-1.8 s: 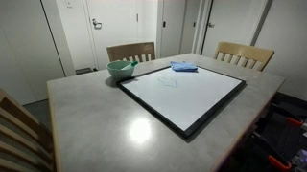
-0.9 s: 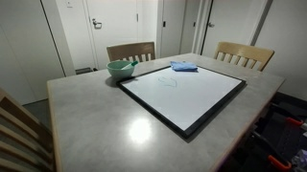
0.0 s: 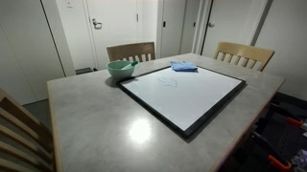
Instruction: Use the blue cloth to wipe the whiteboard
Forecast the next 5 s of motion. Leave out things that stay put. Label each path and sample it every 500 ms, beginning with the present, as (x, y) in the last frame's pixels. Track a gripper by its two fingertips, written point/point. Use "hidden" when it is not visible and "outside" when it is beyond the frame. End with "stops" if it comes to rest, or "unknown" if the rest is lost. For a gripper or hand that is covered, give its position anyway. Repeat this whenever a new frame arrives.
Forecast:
gripper: outside outside outside (230, 8)/(235, 12) (217, 22)/(222, 25) (214, 26)/(220, 28) (213, 42)/(219, 44) (200, 46)/(205, 49) (189, 54)/(194, 57) (186, 60)/(191, 64) (186, 63)/(191, 67)

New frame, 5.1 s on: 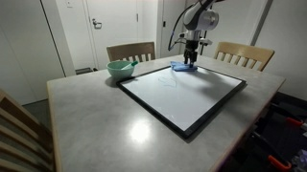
blue cloth: (184, 66) (184, 66) (184, 66) (183, 67) (183, 67) (179, 69) (172, 72) (165, 76) (159, 81) (156, 83) (159, 81)
gripper: (186, 64)/(191, 68) (186, 66)/(191, 70) (186, 67)/(190, 69) (187, 67)/(189, 68) (187, 68)/(188, 68) (184, 70)/(184, 71) (176, 74)/(176, 74) (169, 78)/(168, 78) (163, 84)/(162, 84) (162, 85)/(162, 86) (164, 83)/(164, 83)

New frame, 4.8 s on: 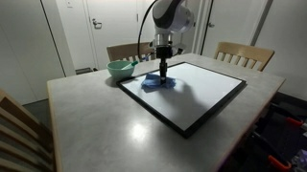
blue cloth: (158, 82) (160, 79) (162, 76) (162, 75) (160, 75) (158, 75) (158, 75) (158, 75) (158, 75) (163, 73) (163, 73)
gripper: (163, 85)/(163, 85) (166, 80)/(166, 80) (166, 79)/(166, 79) (172, 75)/(172, 75) (171, 74)/(171, 75) (162, 77)/(162, 78) (167, 75)/(167, 76) (169, 74)/(169, 74) (163, 76)/(163, 77) (168, 74)/(169, 75) (171, 73)/(171, 74)

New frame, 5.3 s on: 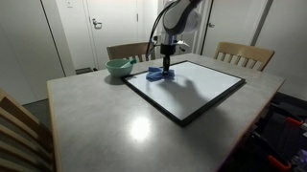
blue cloth: (160, 74) (155, 77) (160, 79) (168, 79) (179, 75) (173, 78) (172, 81) (183, 78) (174, 80) (174, 79) (177, 75)
gripper: (165, 75)/(165, 76) (160, 78)/(160, 79) (166, 81)/(166, 82) (171, 81)/(172, 82) (186, 76)/(186, 77) (177, 80)/(177, 81) (175, 84)/(176, 85) (190, 78)/(190, 79) (181, 81)/(181, 82) (180, 81)/(180, 82) (185, 77)/(185, 78)

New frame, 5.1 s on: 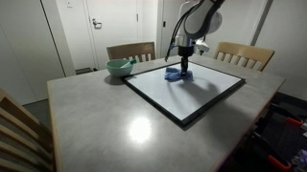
blue cloth: (178, 75) (170, 73) (156, 75) (162, 73) (169, 73) (177, 74) (185, 75) (180, 74) (173, 72) (166, 71) (166, 72)
gripper: (183, 76)/(183, 77) (175, 75)/(175, 75) (161, 76)/(161, 77) (165, 75)/(165, 76) (172, 76)/(172, 77) (183, 79)/(183, 80) (191, 78)/(191, 78) (175, 79)/(175, 80) (165, 76)/(165, 77) (171, 72)/(171, 73) (169, 73)/(169, 74)

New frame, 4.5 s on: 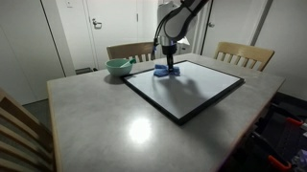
blue cloth: (166, 71) (166, 72) (166, 74) (172, 75) (183, 75) (186, 72) (192, 63) (194, 63) (196, 65) (198, 65) (198, 65)
gripper: (170, 72)/(170, 73) (170, 73)/(170, 73) (165, 76)/(165, 77) (181, 77)/(181, 77) (189, 77)/(190, 78) (189, 72)/(189, 72) (195, 60)/(195, 61) (199, 58)/(198, 59) (199, 64)/(198, 64) (201, 65)/(201, 65) (202, 60)/(199, 63)

